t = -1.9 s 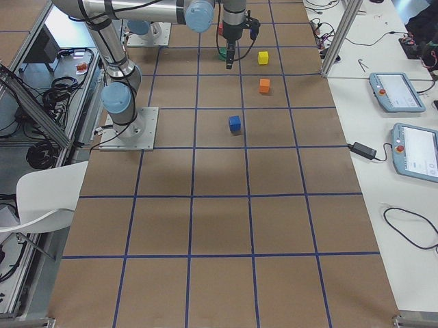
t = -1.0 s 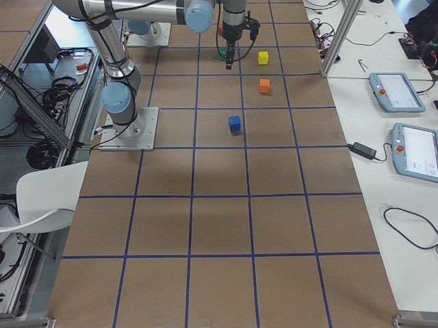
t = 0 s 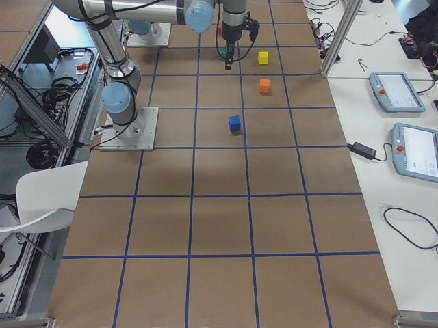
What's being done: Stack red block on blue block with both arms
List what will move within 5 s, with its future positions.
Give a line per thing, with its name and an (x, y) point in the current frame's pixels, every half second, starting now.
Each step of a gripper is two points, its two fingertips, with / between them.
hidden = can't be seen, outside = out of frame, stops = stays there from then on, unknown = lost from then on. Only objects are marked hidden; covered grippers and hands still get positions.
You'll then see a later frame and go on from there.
red block: (223, 29) hidden hidden hidden hidden hidden hidden hidden (234, 51) (236, 64) (237, 72)
robot's left gripper: outside outside (232, 3)/(230, 11) (228, 15)/(225, 22) (225, 22)/(221, 30) (227, 25)/(224, 30) (232, 20)/(231, 24) (239, 27)/(239, 32) (237, 48)/(236, 54) (240, 60)/(239, 66) (242, 60)/(242, 68)

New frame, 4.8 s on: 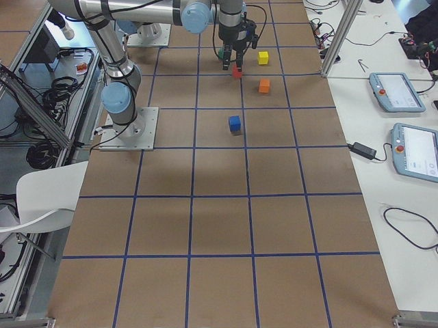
robot's left gripper: (241, 64)/(240, 69) (246, 48)/(246, 57) (245, 9)/(243, 18) outside outside outside stops
robot's right gripper: (227, 55)/(226, 69) (226, 56)/(225, 70) (225, 58)/(224, 72) (228, 57)/(227, 72) (239, 56)/(241, 70) (241, 61)/(246, 73) (240, 62)/(245, 73) (239, 63)/(244, 74) (237, 64)/(242, 76) stops

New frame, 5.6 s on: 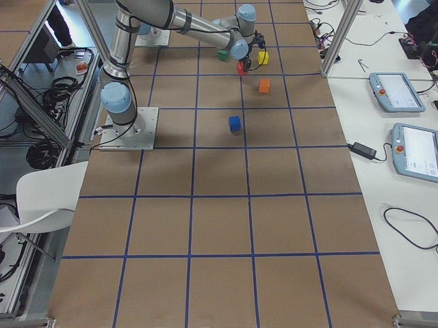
red block: (242, 69) (244, 66) (242, 79) (240, 91) (238, 100) (236, 108) (235, 114) stops
robot's right gripper: (241, 66)/(244, 72) (243, 60)/(245, 67) (245, 74)/(245, 82) (241, 88)/(243, 96) (239, 104)/(241, 112) (236, 108)/(239, 116) (235, 111)/(238, 119) (235, 112)/(237, 120) (234, 108)/(238, 122) (236, 101)/(240, 115) (237, 72)/(239, 87)

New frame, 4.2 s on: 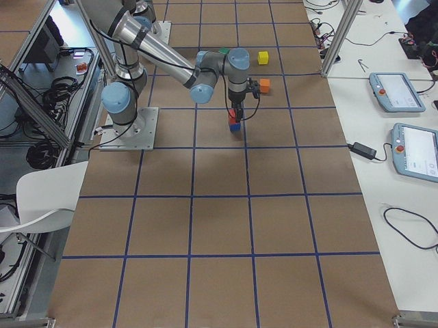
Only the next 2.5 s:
robot's right gripper: (235, 107)/(238, 121) (238, 91)/(241, 106) (234, 57)/(236, 72) (231, 51)/(233, 65) (227, 51)/(229, 65) (224, 50)/(226, 64)

